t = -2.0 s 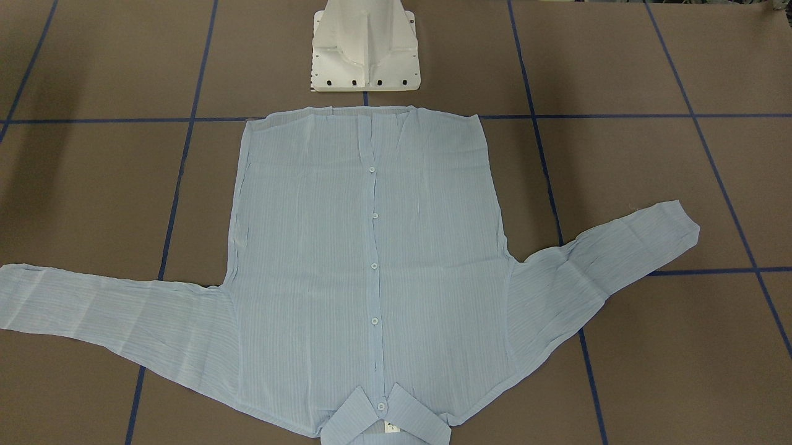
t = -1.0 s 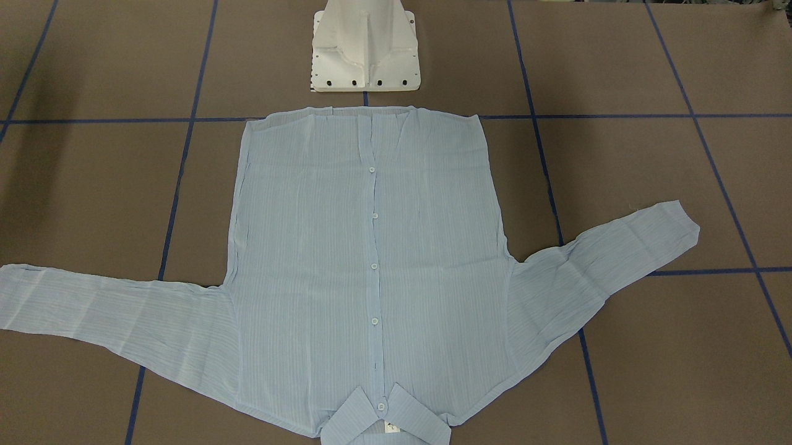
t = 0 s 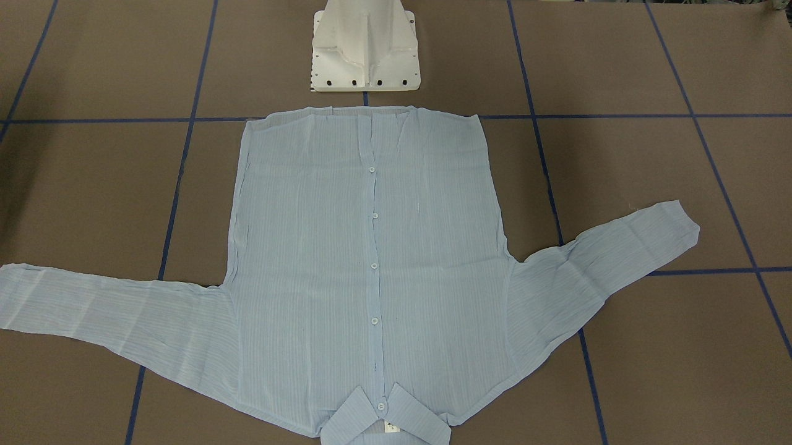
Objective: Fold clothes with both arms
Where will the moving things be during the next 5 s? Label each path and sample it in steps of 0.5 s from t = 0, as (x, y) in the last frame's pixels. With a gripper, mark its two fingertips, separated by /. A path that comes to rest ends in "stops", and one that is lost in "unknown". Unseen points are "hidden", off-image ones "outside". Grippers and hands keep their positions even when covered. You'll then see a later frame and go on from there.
light blue button-up shirt: (363, 278) (363, 278) (363, 278) (363, 278) (363, 279) (363, 279) (369, 278) (377, 277) (384, 276) (387, 275) (390, 275)
robot's right gripper: outside outside outside outside outside outside outside (88, 307)/(87, 307) (225, 291)/(225, 291) (329, 275)/(329, 275) (413, 281)/(412, 281)

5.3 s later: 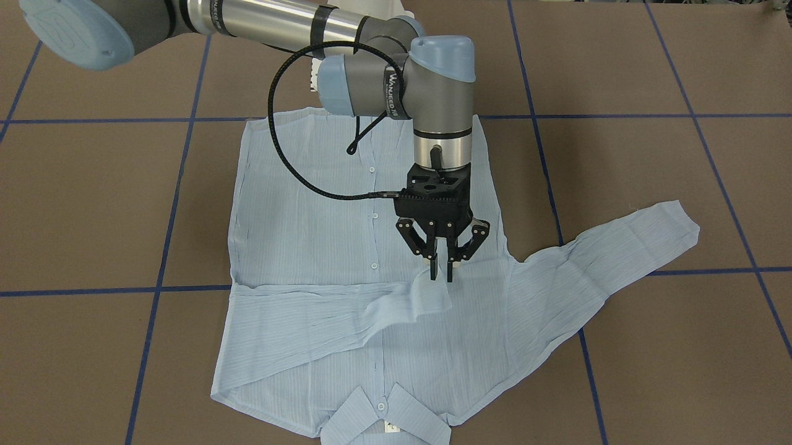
robot's left gripper: outside outside outside (787, 214)/(735, 192) (734, 213)/(690, 198) (700, 215)/(669, 205) (687, 215)/(655, 205) (685, 213)/(653, 203) (684, 212)/(654, 203) (680, 212)/(655, 205) (668, 211)/(656, 208)
robot's right gripper: (446, 279)/(438, 278) (475, 279)/(423, 271) (375, 315)/(318, 305) (148, 287)/(84, 295) outside outside outside stops

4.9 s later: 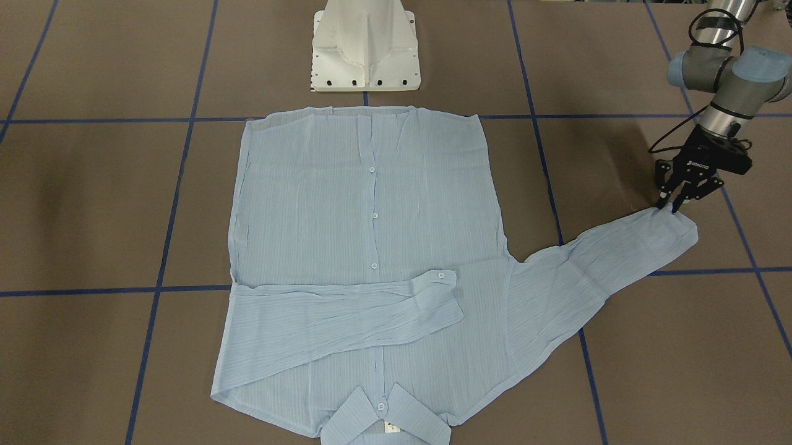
light blue button-up shirt: (392, 274) (392, 274) (389, 275) (384, 276) (376, 275) stops
robot's left gripper: (671, 212)/(657, 208) (654, 207)/(651, 206) (648, 220)/(645, 219) (600, 257)/(598, 255) (477, 260)/(474, 259) (376, 248)/(374, 247) (331, 252)/(320, 248) (344, 251)/(301, 237) (371, 261)/(325, 245) (398, 283)/(353, 270) (438, 261)/(393, 245)
robot's right gripper: outside outside outside outside outside outside outside outside (31, 237)/outside (78, 241)/(17, 250) (149, 214)/(94, 217)

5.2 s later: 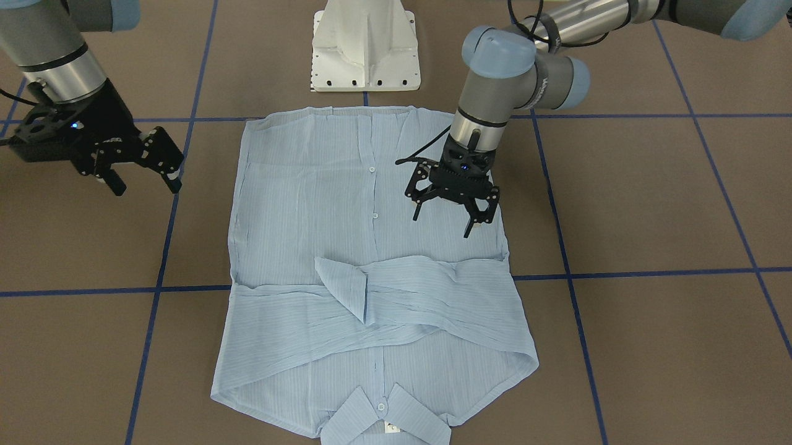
robot's left gripper: (462, 237)/(416, 221) (510, 176)/(469, 164) (504, 144)/(468, 137) (491, 130)/(468, 127) (486, 125)/(472, 124) (479, 123)/(467, 122) (472, 121)/(470, 121) (470, 120)/(470, 120) (466, 119)/(465, 119) stops
robot's right gripper: (176, 192)/(125, 194) (210, 136)/(164, 136) (222, 122)/(178, 122) (224, 122)/(180, 121) (226, 121)/(182, 121) (227, 121)/(183, 121) (227, 121)/(184, 121) (235, 118)/(193, 118) (232, 119)/(198, 119) (235, 121)/(220, 121) (248, 129)/(234, 128)

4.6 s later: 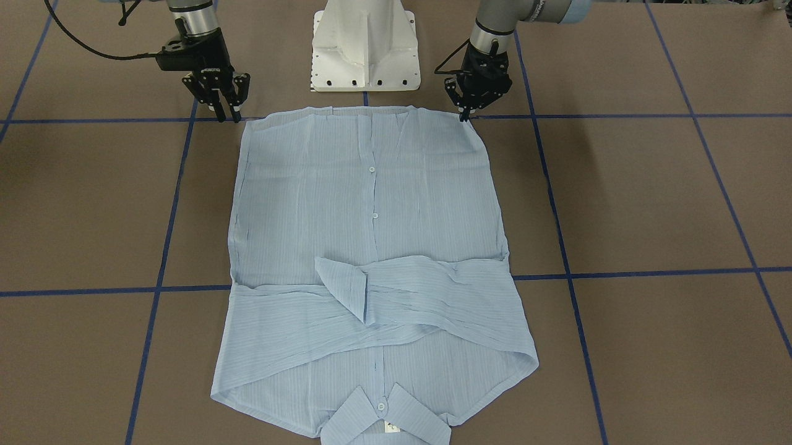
light blue button-up shirt: (370, 274) (370, 274) (370, 274) (370, 274) (366, 258) (357, 222) (348, 186) (345, 197) (346, 217) (346, 231) (346, 246)
robot's left gripper: (463, 121)/(463, 121) (463, 122)/(463, 122) (462, 122)/(462, 122) (461, 120)/(461, 120) (459, 116)/(459, 115) (453, 67)/(453, 67) outside (434, 66)/(434, 66) (449, 131)/(448, 131) (458, 210)/(457, 210) (476, 279)/(476, 279)
robot's right gripper: (238, 122)/(224, 122) (250, 130)/(235, 129) (256, 130)/(241, 129) (258, 132)/(247, 131) (245, 128)/(245, 128) (231, 55)/(231, 55) (226, 19)/(226, 19) (233, 47)/(232, 47) (230, 100)/(230, 100) (222, 180)/(221, 180) (218, 261)/(218, 261)

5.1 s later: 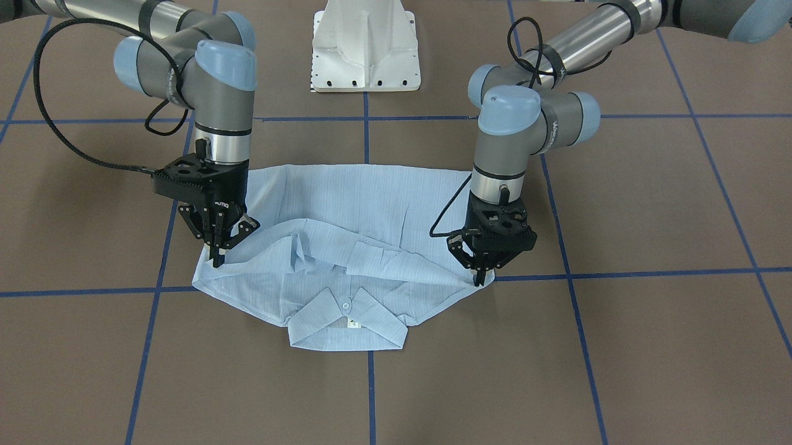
light blue button-up shirt: (346, 247) (346, 247) (346, 247) (346, 247) (346, 247) (346, 247) (346, 247) (346, 247) (356, 251) (383, 263) (409, 275)
robot's left gripper: (478, 283)/(478, 283) (485, 292)/(485, 292) (490, 291)/(483, 290) (508, 252)/(469, 241) (497, 206)/(456, 194) (478, 190)/(443, 181) (474, 187)/(449, 181) (479, 185)/(454, 179) (469, 183)/(459, 181) (480, 187)/(480, 187) (550, 263)/(550, 263)
robot's right gripper: (217, 265)/(217, 265) (209, 279)/(209, 279) (210, 283)/(200, 280) (229, 267)/(184, 256) (230, 261)/(181, 250) stops

